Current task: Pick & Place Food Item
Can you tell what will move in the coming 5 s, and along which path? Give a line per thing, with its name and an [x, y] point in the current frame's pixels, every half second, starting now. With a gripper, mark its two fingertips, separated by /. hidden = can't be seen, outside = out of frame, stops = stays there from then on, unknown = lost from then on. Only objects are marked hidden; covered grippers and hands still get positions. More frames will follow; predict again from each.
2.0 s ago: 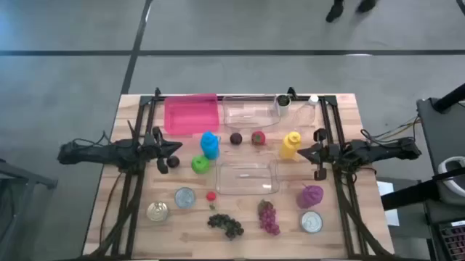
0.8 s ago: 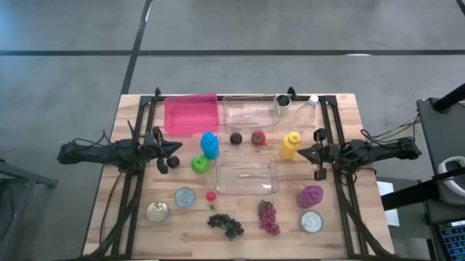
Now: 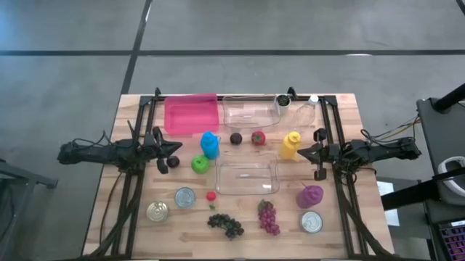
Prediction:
robot's right gripper: [297, 151]/[297, 151] [297, 151]/[297, 151] [297, 152]/[297, 151] [297, 151]/[297, 151] [300, 149]/[300, 149] [315, 135]/[315, 135] [317, 106]/[317, 106] [323, 106]/[323, 106] [330, 100]/[330, 100] [328, 103]/[328, 103] [324, 118]/[324, 118]

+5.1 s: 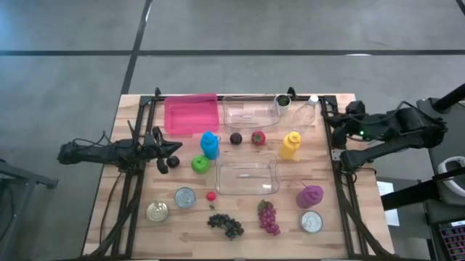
robot's left gripper: [182, 144]/[182, 145] [182, 144]/[182, 145] [182, 144]/[182, 145] [182, 144]/[182, 145] [182, 144]/[182, 145] [182, 144]/[182, 145] [175, 141]/[175, 142] [176, 136]/[176, 137] [185, 137]/[185, 137] stops
robot's right gripper: [323, 120]/[323, 120] [320, 118]/[320, 117] [314, 118]/[321, 113] [313, 114]/[324, 110] [314, 112]/[325, 109] [314, 112]/[325, 109] [314, 113]/[325, 109] [314, 113]/[325, 109] [313, 115]/[324, 110] stops

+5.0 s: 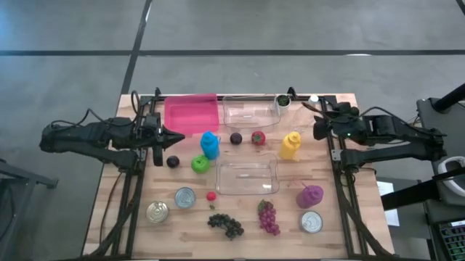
robot's right gripper: [315, 117]/[324, 113] [311, 121]/[319, 114] [307, 122]/[316, 111] [310, 117]/[323, 107] [307, 118]/[320, 110] [306, 113]/[320, 105] [305, 110]/[320, 104] [302, 108]/[317, 102] [300, 105]/[315, 99] [300, 103]/[315, 98] [302, 101]/[316, 97]

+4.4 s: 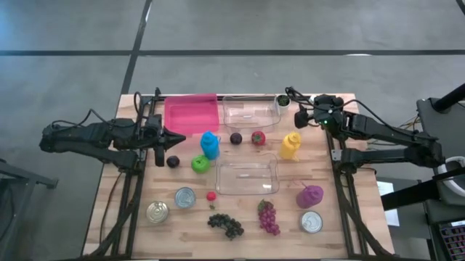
clear plastic bottle with white cap: [305, 115] [305, 115] [305, 115] [305, 115] [306, 115] [306, 115] [306, 115] [306, 113] [307, 103] [308, 94] [295, 92]
robot's right gripper: [299, 104]/[314, 99] [302, 101]/[316, 97] [303, 101]/[315, 97] [304, 101]/[313, 98] [305, 100]/[312, 98] [305, 100]/[312, 98] [305, 100]/[312, 98] [305, 100]/[312, 98] [306, 96]/[313, 94] [308, 85]/[314, 83] [300, 78]/[306, 74]

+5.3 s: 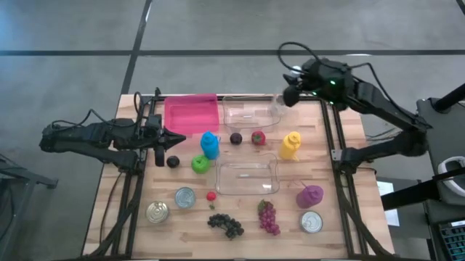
clear plastic bottle with white cap: [284, 93] [268, 92] [264, 93] [263, 96] [264, 98] [267, 100] stops
robot's right gripper: [282, 75]/[288, 70] [263, 75]/[268, 71] [255, 77]/[260, 73] [257, 77]/[262, 74] [260, 78]/[265, 75] [263, 80]/[268, 76] [263, 79]/[269, 76] [262, 80]/[269, 76] [262, 80]/[270, 75] [262, 79]/[272, 74] [266, 75]/[276, 69]

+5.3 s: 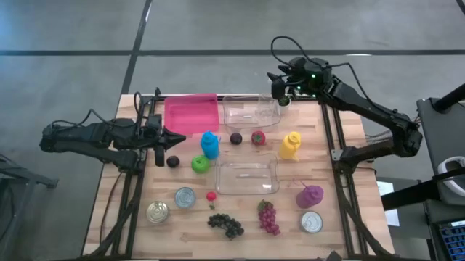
robot's left gripper: [186, 138]/[186, 138] [186, 138]/[186, 139] [186, 135]/[187, 136] [195, 135]/[195, 135] [202, 141]/[202, 141] [205, 146]/[205, 146] [204, 143]/[206, 150] [201, 140]/[205, 154] [201, 140]/[205, 153] [201, 140]/[204, 152] [199, 130]/[205, 140]
robot's right gripper: [268, 74]/[278, 68] [275, 85]/[279, 75] [283, 101]/[284, 93] [286, 109]/[287, 103] [287, 113]/[287, 107] stops

